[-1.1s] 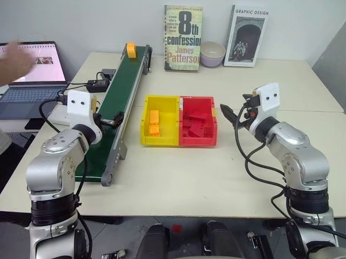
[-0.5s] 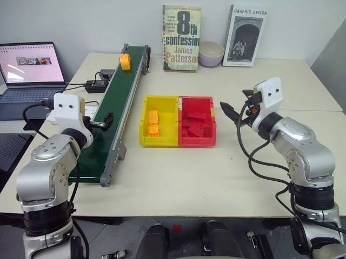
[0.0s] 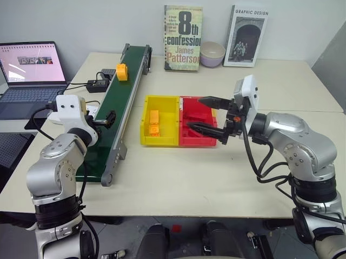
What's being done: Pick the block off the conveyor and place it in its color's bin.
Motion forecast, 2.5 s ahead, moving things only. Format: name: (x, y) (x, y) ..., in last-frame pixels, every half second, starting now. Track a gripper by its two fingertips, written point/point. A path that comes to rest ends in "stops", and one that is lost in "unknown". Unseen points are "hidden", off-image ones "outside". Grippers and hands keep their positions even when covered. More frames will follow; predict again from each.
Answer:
orange-yellow toy block: (122, 72) (116, 86) (109, 102) (105, 114) (112, 113) (158, 103)
left gripper: (114, 111)/(81, 108) (119, 112)/(87, 109) (120, 113)/(92, 111) (115, 115)/(97, 114) (120, 114)/(106, 111) (166, 106)/(156, 98)
right gripper: (187, 124)/(198, 100) (187, 126)/(198, 101) (188, 125)/(200, 101) (189, 124)/(201, 100) (192, 123)/(204, 99) (202, 127)/(216, 104)

